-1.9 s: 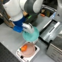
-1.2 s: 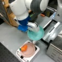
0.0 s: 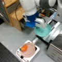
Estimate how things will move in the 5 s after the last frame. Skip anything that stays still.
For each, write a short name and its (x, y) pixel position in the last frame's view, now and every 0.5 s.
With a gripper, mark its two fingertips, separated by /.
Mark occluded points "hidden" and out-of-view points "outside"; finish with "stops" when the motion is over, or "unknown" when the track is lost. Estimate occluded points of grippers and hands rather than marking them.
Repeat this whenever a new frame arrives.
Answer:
teal bowl: (43, 30) (45, 29) (46, 29) (47, 29) (48, 28) (49, 28) (51, 28) (52, 28) (54, 28) (56, 29) (56, 29)
gripper: (37, 28)/(37, 28) (39, 27)/(40, 27) (41, 27)/(41, 27) (41, 28)/(42, 28) (42, 28)/(42, 28) (43, 28)/(43, 28) (45, 27)/(46, 27) (46, 27)/(47, 27) (49, 29)/(49, 29) (50, 29)/(50, 29) (50, 30)/(51, 30)

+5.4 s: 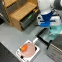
teal bowl: (57, 28) (58, 28) (59, 28) (59, 29) (59, 29) stops
gripper: (50, 29)/(51, 29) (51, 27)/(52, 27) (53, 28)/(53, 28) (53, 28)/(53, 28) (51, 28)/(54, 28) (49, 28)/(57, 28) (48, 27)/(57, 28) (48, 26)/(57, 27) (47, 25)/(56, 27) (47, 25)/(55, 27) (46, 25)/(54, 27)

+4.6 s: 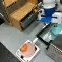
gripper: (46, 25)/(55, 27) (45, 25)/(53, 27) (43, 26)/(52, 28) (40, 26)/(49, 28) (33, 27)/(41, 30) (30, 27)/(38, 31) (29, 28)/(36, 33) (28, 32)/(35, 36) (26, 35)/(33, 39) (23, 38)/(30, 43) (22, 40)/(29, 45)

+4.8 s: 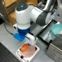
gripper: (22, 39)/(29, 45) (22, 41)/(29, 46) (23, 43)/(30, 49) (22, 44)/(28, 49) (21, 44)/(27, 50) (21, 45)/(27, 50) (21, 45)/(27, 51) (20, 46)/(26, 51) (20, 46)/(26, 52) (20, 46)/(26, 51) (20, 45)/(27, 51)

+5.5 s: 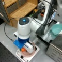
orange toy carrot: (24, 48) (24, 48) (24, 48) (24, 48) (24, 48) (23, 48) (22, 49) (23, 49) (23, 49) (23, 48) (24, 48)
gripper: (21, 45)/(27, 51) (21, 45)/(27, 51) (21, 45)/(27, 51) (21, 45)/(27, 51) (21, 45)/(27, 51) (22, 46)/(26, 50) (22, 47)/(24, 50) (21, 47)/(24, 50) (22, 47)/(24, 50) (22, 46)/(25, 49) (23, 43)/(26, 46)

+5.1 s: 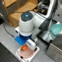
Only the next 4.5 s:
gripper: (24, 43)/(26, 45) (25, 41)/(28, 43) (27, 41)/(29, 43) (27, 41)/(29, 42) (27, 42)/(28, 43) (27, 42)/(27, 43) (25, 41)/(29, 45) (24, 41)/(30, 47) (23, 41)/(30, 47) (23, 42)/(29, 48)

